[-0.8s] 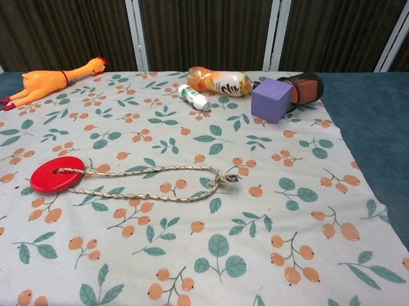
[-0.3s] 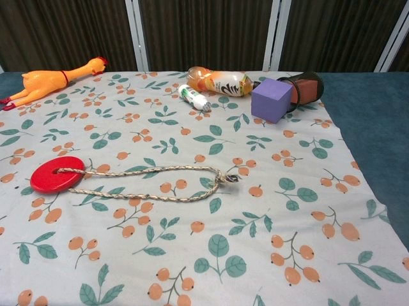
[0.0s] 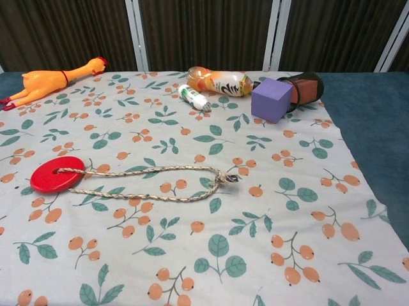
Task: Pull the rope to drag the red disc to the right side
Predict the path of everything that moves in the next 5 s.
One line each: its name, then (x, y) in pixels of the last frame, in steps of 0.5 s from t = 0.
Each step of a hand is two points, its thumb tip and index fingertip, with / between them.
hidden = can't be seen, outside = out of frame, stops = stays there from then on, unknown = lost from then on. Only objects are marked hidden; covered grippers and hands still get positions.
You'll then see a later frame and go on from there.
red disc: (58, 175) (58, 175) (58, 175) (58, 175) (60, 176) (66, 177) (84, 180) (196, 186) (316, 184) (340, 184) (340, 184)
braided rope loop: (152, 182) (152, 182) (152, 182) (152, 182) (156, 184) (162, 183) (180, 178) (303, 160) (366, 175) (384, 140) (351, 175)
five-fingered robot hand: outside (270, 181)/(211, 120) (259, 208)/(203, 154) (252, 222)/(203, 179) (250, 226)/(220, 195) (246, 211)/(243, 195) (258, 186)/(275, 181) (386, 145)/(405, 140) outside (373, 84)/(394, 73) (348, 125)/(333, 66)

